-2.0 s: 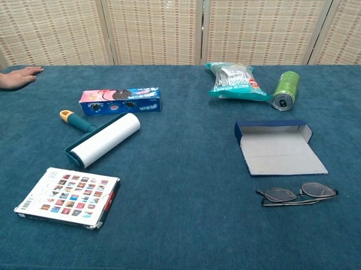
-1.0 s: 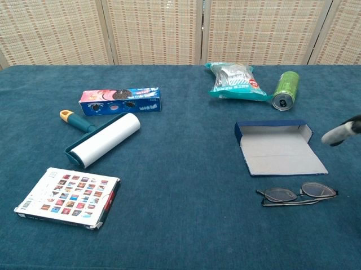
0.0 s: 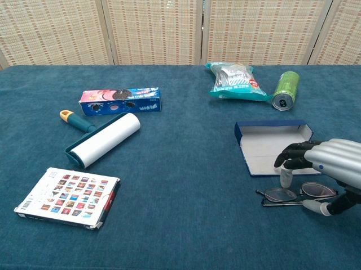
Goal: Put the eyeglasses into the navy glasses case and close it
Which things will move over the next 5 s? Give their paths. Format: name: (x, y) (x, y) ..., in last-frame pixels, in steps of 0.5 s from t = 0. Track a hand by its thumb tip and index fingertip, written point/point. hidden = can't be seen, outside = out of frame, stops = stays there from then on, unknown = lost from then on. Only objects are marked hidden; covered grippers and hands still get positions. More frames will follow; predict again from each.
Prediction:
dark-framed eyeglasses: (298, 195) (300, 198) (305, 174) (298, 146) (292, 146) (284, 157) (272, 148) (272, 147) (272, 147) (283, 156) (283, 156)
right robot hand: (304, 203)/(285, 186) (302, 201)/(291, 193) (309, 170)/(301, 167) (302, 144)/(296, 143) (294, 144)/(276, 110) (290, 155)/(265, 98) (278, 147)/(254, 92) (265, 150)/(237, 92) (249, 154)/(221, 100) (247, 148)/(221, 96) (274, 156)/(245, 102)

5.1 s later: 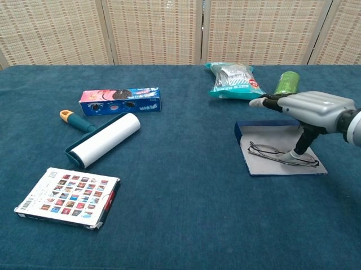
dark-framed eyeglasses: (283, 156) (274, 146) (267, 138) (266, 137) (265, 135) (265, 135) (265, 135) (265, 135) (262, 133) (254, 126) (254, 126)
navy glasses case: (278, 147) (276, 147) (273, 146) (273, 146) (273, 146) (273, 146) (273, 146) (272, 146) (270, 144) (259, 129) (258, 129)
right robot hand: (280, 157)/(250, 103) (267, 145)/(242, 96) (267, 139)/(242, 90) (282, 140)/(255, 90) (289, 145)/(260, 91) (302, 161)/(268, 102) (306, 176)/(271, 116) (304, 176)/(270, 117) (301, 173)/(269, 115) (288, 143)/(262, 97) (274, 140)/(255, 108)

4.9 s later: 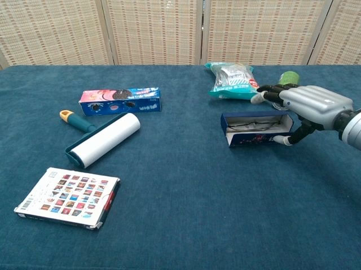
dark-framed eyeglasses: (254, 126) (254, 126) (254, 126) (258, 131) (273, 151) hidden hidden hidden hidden hidden hidden
navy glasses case: (258, 129) (258, 129) (258, 129) (262, 132) (279, 150) (287, 158) (283, 156) (283, 156) (283, 156) (280, 155) (255, 141)
right robot hand: (275, 138)/(252, 101) (272, 145)/(267, 133) (270, 142)/(269, 136) (275, 142)/(275, 136) (301, 158)/(300, 153) (300, 151)/(300, 145) (284, 145)/(267, 128) (283, 146)/(258, 103) (303, 161)/(270, 110) (289, 165)/(271, 141) (263, 151)/(248, 128)

